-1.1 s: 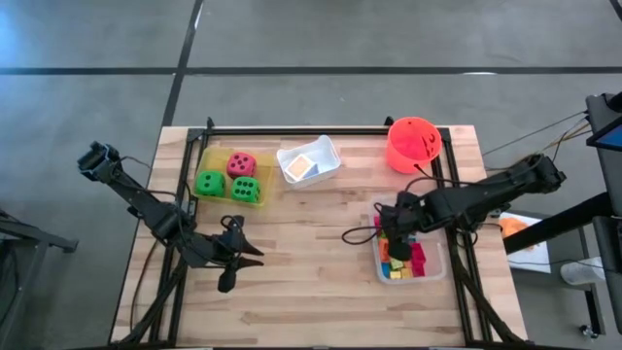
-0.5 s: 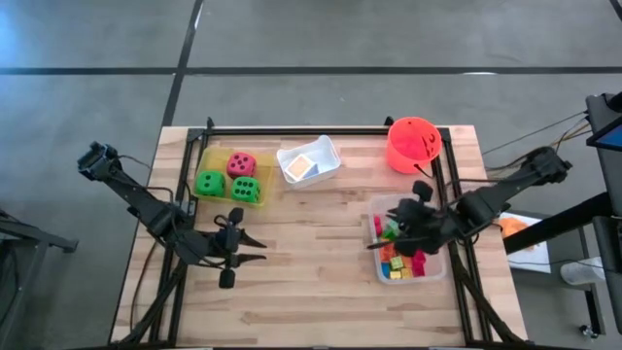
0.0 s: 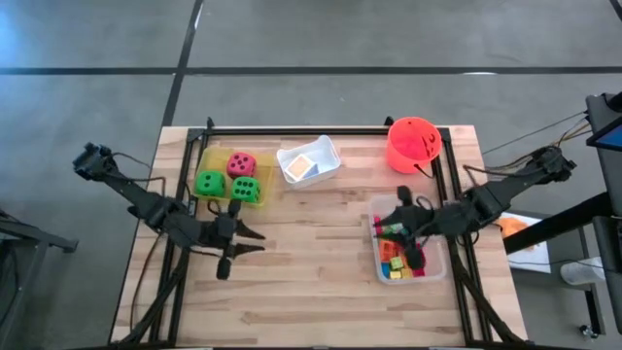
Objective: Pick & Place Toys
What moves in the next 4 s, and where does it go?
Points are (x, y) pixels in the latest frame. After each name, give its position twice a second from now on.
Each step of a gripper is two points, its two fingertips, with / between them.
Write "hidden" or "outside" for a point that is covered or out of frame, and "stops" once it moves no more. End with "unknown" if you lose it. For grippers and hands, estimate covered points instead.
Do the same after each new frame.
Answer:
robot's left gripper: (266, 239)/(265, 247) (255, 219)/(254, 226) (248, 218)/(246, 225) (249, 222)/(248, 228) (250, 226)/(249, 233) stops
robot's right gripper: (373, 233)/(372, 224) (396, 225)/(392, 212) (417, 226)/(410, 213) (406, 235)/(399, 222) (402, 239)/(396, 225) stops

